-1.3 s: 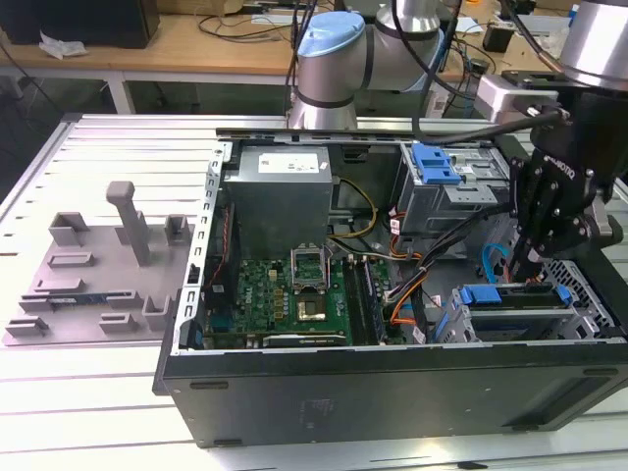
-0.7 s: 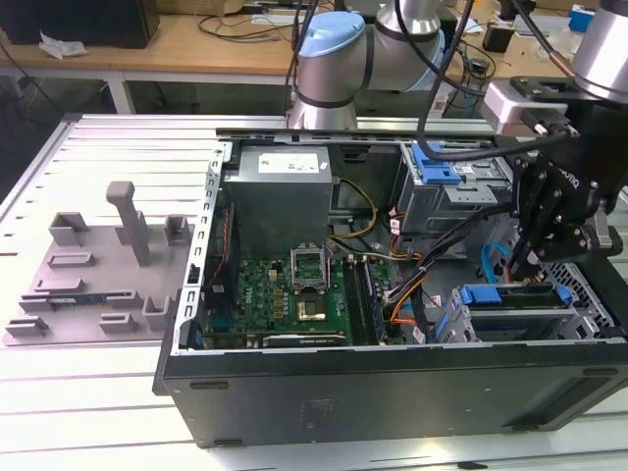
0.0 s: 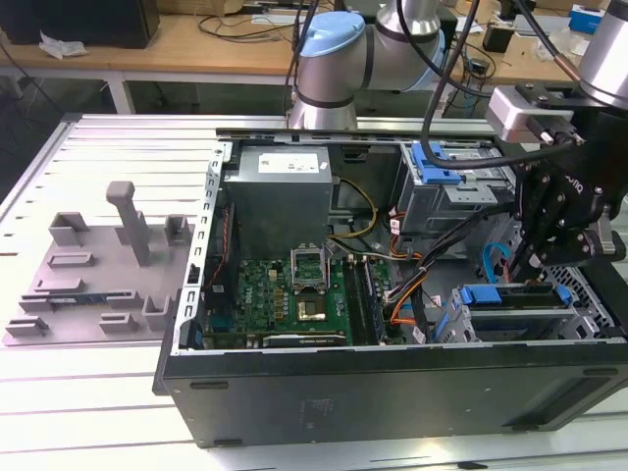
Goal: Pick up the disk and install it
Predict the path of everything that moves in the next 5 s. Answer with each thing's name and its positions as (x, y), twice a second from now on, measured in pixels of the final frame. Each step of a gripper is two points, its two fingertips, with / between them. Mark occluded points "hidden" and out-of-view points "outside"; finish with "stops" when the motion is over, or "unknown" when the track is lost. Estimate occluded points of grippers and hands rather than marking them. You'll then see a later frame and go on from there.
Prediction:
gripper: (522, 268)/(525, 272) (522, 268)/(525, 273) (523, 270)/(526, 274) (524, 271)/(527, 276) (525, 272)/(528, 277) (525, 273)/(528, 278) (525, 275)/(527, 279) (524, 275)/(527, 280) (524, 276)/(527, 281) (522, 279)/(525, 284) (520, 282)/(523, 286)

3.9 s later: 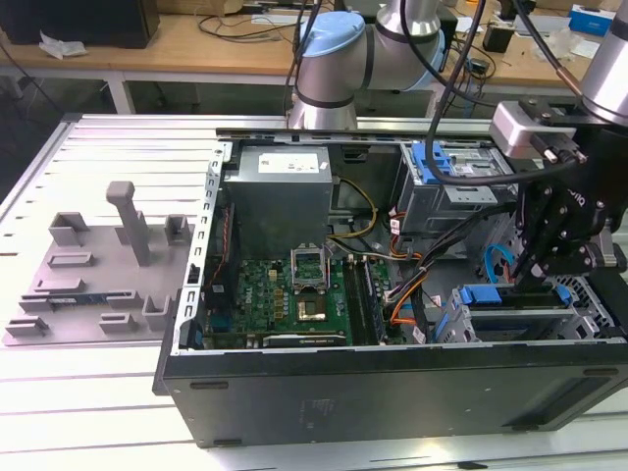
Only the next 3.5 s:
gripper: (524, 276)/(527, 281) (522, 278)/(525, 283) (521, 281)/(523, 286) (520, 277)/(526, 287) (529, 264)/(535, 275) (535, 256)/(541, 267) (538, 261)/(539, 261) (538, 261)/(539, 261)

